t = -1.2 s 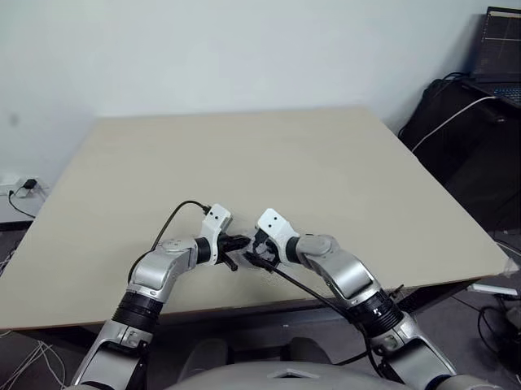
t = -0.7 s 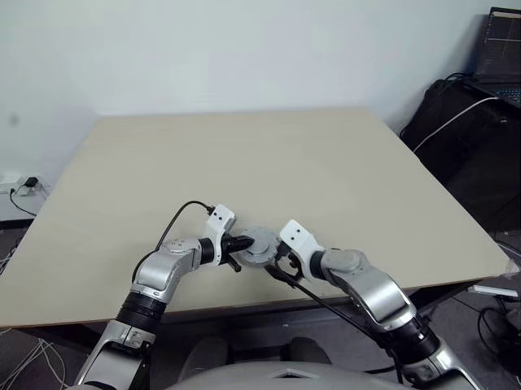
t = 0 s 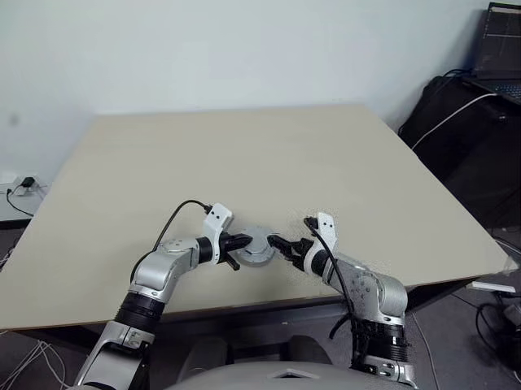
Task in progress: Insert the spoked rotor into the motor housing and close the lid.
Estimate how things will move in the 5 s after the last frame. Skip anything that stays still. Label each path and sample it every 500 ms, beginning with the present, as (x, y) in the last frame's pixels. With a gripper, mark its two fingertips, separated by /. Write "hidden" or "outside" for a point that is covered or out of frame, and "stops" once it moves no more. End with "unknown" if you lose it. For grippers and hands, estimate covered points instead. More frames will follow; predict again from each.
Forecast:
round gray motor housing with lid: (255, 246) (253, 247) (250, 247) (246, 245) (245, 245) (245, 243) (238, 237) (232, 231) (225, 231) (222, 232) (217, 236)
left gripper: (252, 238)/(246, 249) (251, 238)/(244, 249) (249, 238)/(243, 249) (245, 235)/(239, 247) (238, 229)/(233, 241) (216, 209)/(214, 222) (216, 217)/(215, 230) (217, 224)/(216, 237) (220, 227)/(217, 240) (219, 228)/(217, 242) (212, 231)/(212, 245)
right gripper: (268, 237)/(274, 245) (260, 241)/(265, 249) (254, 237)/(261, 248) (252, 242)/(260, 251) (254, 243)/(261, 253) (256, 243)/(263, 253) (250, 237)/(257, 248) (245, 232)/(251, 243) (238, 232)/(244, 243) (236, 233)/(243, 245) (239, 244)/(248, 254)

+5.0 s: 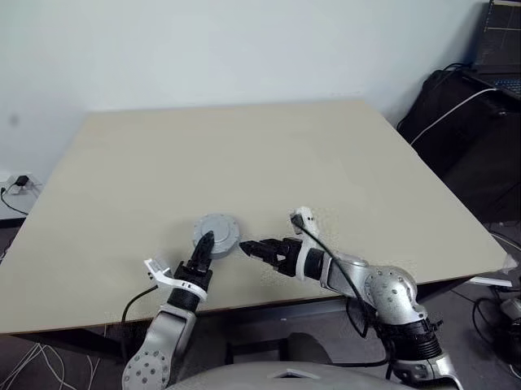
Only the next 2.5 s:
round gray motor housing with lid: (217, 236) (196, 207) (200, 204) (201, 207) (201, 209) (201, 211)
left gripper: (212, 231)/(212, 245) (194, 202)/(194, 214) (199, 196)/(199, 208) (194, 214)/(181, 223) (190, 232)/(163, 238) (187, 246)/(149, 249)
right gripper: (239, 244)/(248, 254) (260, 251)/(283, 231) (261, 250)/(285, 231) (267, 247)/(293, 230) (274, 243)/(301, 230) (280, 239)/(309, 227)

